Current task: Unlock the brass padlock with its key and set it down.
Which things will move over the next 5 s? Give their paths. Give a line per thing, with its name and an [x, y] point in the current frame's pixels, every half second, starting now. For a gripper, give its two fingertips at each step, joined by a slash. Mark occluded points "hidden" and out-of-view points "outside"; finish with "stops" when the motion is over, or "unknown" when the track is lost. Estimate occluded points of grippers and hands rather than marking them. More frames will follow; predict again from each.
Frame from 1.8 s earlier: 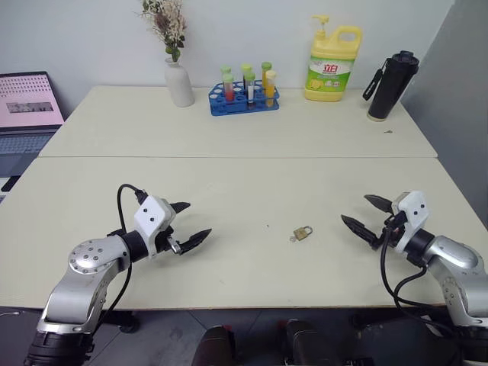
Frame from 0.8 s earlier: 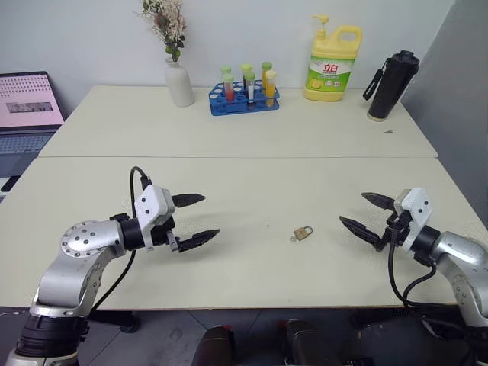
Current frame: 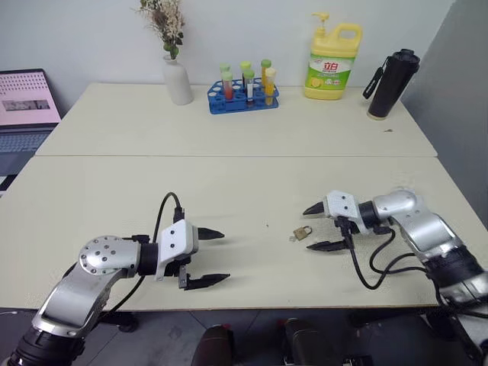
brass padlock: [303, 233] [303, 227] [304, 222] [304, 212] [295, 201] [288, 194] [287, 194] [286, 195] stops
small silver key: [294, 239] [293, 231] [293, 223] [292, 212] [283, 202] [276, 196] stops
left gripper: [225, 236]/[230, 275] [224, 230]/[233, 266] [224, 224]/[235, 257] [232, 210]/[247, 239] [252, 190]/[268, 218] [267, 179]/[280, 203] [272, 193]/[276, 201] [271, 194]/[275, 203] [271, 192]/[277, 202] [275, 194]/[278, 199] [276, 197]/[277, 200]
right gripper: [303, 213]/[307, 247] [302, 213]/[305, 238] [301, 213]/[303, 229] [300, 206]/[300, 218] [293, 194]/[293, 207] [287, 187]/[287, 201] [286, 187]/[285, 200] [285, 188]/[284, 201] stops

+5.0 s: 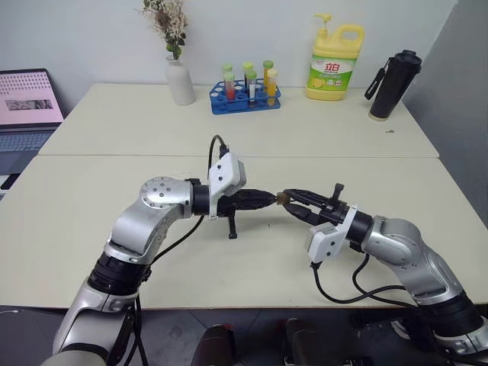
brass padlock: [285, 198] [288, 195] [287, 195] [286, 194] [285, 194] [285, 194] [285, 198] [286, 204] [285, 210] [285, 216] [285, 220]
left gripper: [276, 197]/[277, 200] [280, 194]/[280, 197] [273, 179]/[281, 190] [278, 183]/[285, 199] [283, 190]/[287, 199] [282, 192]/[285, 197] [281, 195]/[284, 201] [281, 201]/[284, 206] [281, 206]/[284, 212] [281, 211]/[284, 218] [281, 215]/[284, 221]
right gripper: [284, 191]/[283, 204] [287, 188]/[286, 201] [285, 187]/[284, 201] [284, 187]/[283, 201] [284, 188]/[282, 201] [290, 186]/[285, 210] [294, 191]/[289, 215] [295, 200]/[293, 211] [296, 206]/[295, 209] [292, 212]/[292, 215] [295, 223]/[295, 225]

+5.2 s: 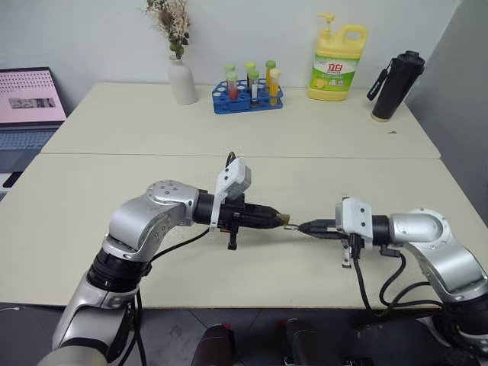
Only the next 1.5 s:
brass padlock: [284, 221] [278, 225] [274, 227] [274, 227]
left gripper: [281, 216]/[284, 223] [274, 221]/[279, 225] [270, 217]/[278, 224] [266, 207]/[281, 219]
right gripper: [297, 226]/[297, 229] [309, 223]/[306, 254] [305, 216]/[300, 256] [305, 217]/[300, 256]

